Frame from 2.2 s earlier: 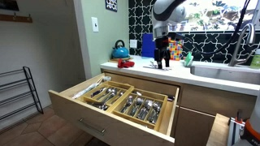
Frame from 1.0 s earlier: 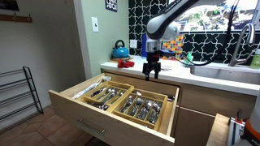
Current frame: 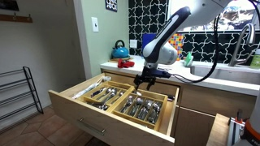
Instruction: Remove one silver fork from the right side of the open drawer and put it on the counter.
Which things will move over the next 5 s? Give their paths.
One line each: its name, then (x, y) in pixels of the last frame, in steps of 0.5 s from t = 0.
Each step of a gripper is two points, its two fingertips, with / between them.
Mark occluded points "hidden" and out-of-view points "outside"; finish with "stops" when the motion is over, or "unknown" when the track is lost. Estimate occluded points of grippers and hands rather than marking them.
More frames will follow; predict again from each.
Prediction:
gripper: (147, 90)/(136, 90) (145, 91)/(135, 91) (144, 98)/(134, 98) (143, 101)/(135, 102) (138, 103)/(134, 103) (137, 104)/(133, 105) (136, 105)/(133, 105) (136, 105)/(134, 105) (135, 105)/(134, 105) (135, 102)/(134, 102) (136, 94)/(135, 94)

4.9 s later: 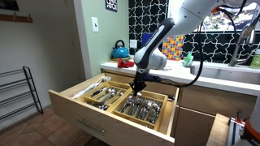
silver fork: (127, 105) (127, 105) (127, 105) (127, 105) (127, 105) (127, 105) (127, 104) (128, 103) (128, 102) (137, 93) (148, 81)
gripper: (135, 96)/(134, 96) (137, 93)/(136, 93) (137, 98)/(136, 98) (137, 101)/(132, 102) (135, 102)/(130, 103) (134, 102)/(133, 102) (132, 102)/(132, 102) (131, 102)/(131, 102) (132, 99)/(131, 99) (141, 85)/(141, 85) (154, 67)/(153, 67)

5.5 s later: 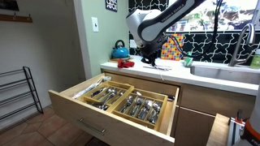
silver fork: (158, 71) (160, 68) (160, 61) (156, 62) (157, 65) (158, 67) stops
gripper: (154, 65)/(154, 65) (156, 59)/(155, 60) (154, 55)/(154, 55) (151, 57)/(151, 57) (151, 60)/(151, 61) (153, 64)/(153, 64) (154, 64)/(154, 65) (154, 64)/(154, 65) (153, 64)/(153, 65) (153, 64)/(152, 66) (153, 63)/(152, 68)

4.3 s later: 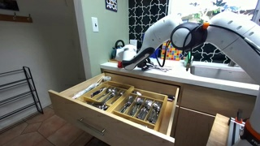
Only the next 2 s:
gripper: (153, 64)/(152, 66) (153, 63)/(152, 67) (152, 61)/(151, 68) (149, 56)/(145, 65) (143, 47)/(136, 55)

